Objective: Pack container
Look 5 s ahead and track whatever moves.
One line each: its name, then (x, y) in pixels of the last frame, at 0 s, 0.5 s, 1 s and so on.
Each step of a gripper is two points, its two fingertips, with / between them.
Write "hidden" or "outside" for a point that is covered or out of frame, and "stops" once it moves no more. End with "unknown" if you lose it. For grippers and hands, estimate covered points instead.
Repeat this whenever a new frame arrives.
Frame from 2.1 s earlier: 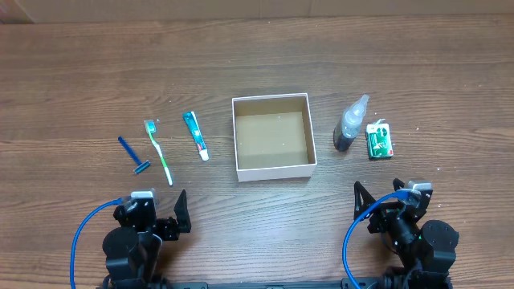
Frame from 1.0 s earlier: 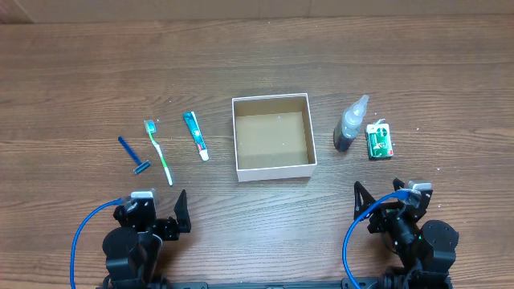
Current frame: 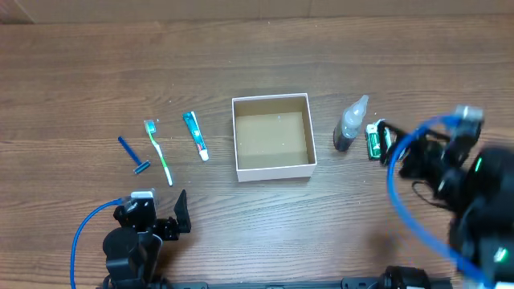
white cardboard box: (274, 137) (274, 137) (274, 137) (274, 137) (275, 142) (277, 150) stops
clear pump bottle: (349, 125) (359, 106) (369, 88) (379, 69) (328, 117) (297, 161) stops
green soap packet: (379, 140) (379, 140) (379, 140) (379, 140) (379, 140) (379, 140) (379, 140) (379, 141) (378, 143) (346, 144) (269, 146)
right gripper: (381, 123)/(419, 124) (378, 108)/(409, 109) (374, 93)/(399, 94) (370, 79)/(390, 79) (320, 120)/(338, 119) (290, 146)/(309, 146) (306, 121)/(330, 122) (364, 118)/(389, 121) (365, 131)/(389, 136) (335, 142)/(358, 144) (259, 149)/(280, 144)

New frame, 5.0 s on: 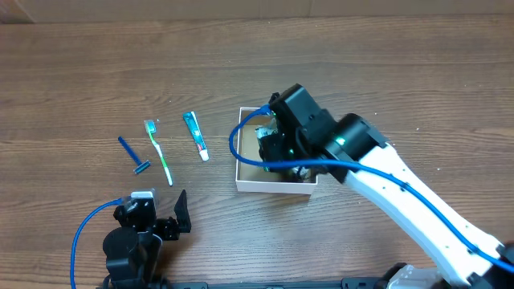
green soap packet: (269, 146) (270, 161) stops
blue razor: (133, 155) (133, 155) (133, 155) (133, 155) (133, 155) (136, 143) (141, 124) (210, 129) (279, 135) stops
green toothbrush: (159, 152) (159, 152) (159, 152) (159, 152) (159, 152) (159, 152) (159, 152) (159, 152) (159, 152) (159, 152) (179, 128)
left gripper: (140, 191)/(184, 190) (140, 191)/(184, 190) (140, 190)/(184, 189) (111, 155)/(153, 152) (112, 144)/(135, 139) (129, 142)/(140, 136) (137, 124)/(145, 120) (143, 131)/(157, 124) (149, 137)/(169, 128) (153, 152)/(164, 149) (175, 127)/(184, 125)
right gripper: (259, 149)/(280, 144) (259, 162)/(279, 155) (348, 110)/(369, 114) (385, 96)/(406, 104) stops

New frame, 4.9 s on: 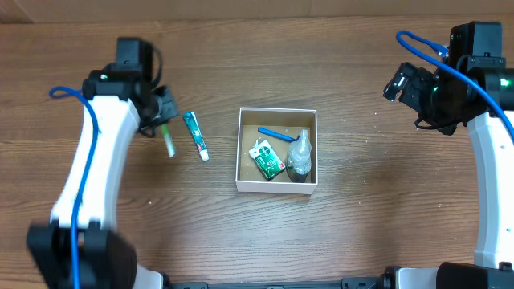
green toothbrush: (162, 124) (248, 145) (260, 150) (253, 152) stops
toothpaste tube: (196, 136) (196, 136) (196, 136) (196, 136) (204, 141) (254, 137) (277, 149) stops
left gripper: (157, 122)/(167, 120) (243, 146)/(253, 145) (229, 146)/(241, 143) (190, 140)/(204, 135) (200, 143)/(210, 141) (239, 135)/(252, 132) (201, 124)/(225, 119) (126, 115)/(150, 102) stops
right gripper: (387, 96)/(407, 104) (387, 96)/(407, 104) (387, 96)/(407, 104) (387, 96)/(407, 104) (387, 96)/(407, 104) (387, 96)/(407, 104) (386, 96)/(407, 104) (381, 104)/(403, 111) (365, 144)/(396, 142) (349, 183)/(388, 174) (345, 191)/(387, 180)

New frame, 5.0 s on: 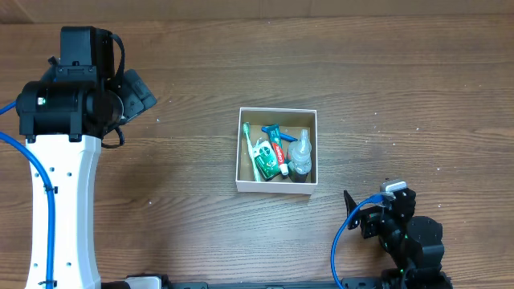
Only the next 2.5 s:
left gripper: (126, 115)/(150, 102) (93, 115)/(138, 113) (137, 192)/(179, 191) stops

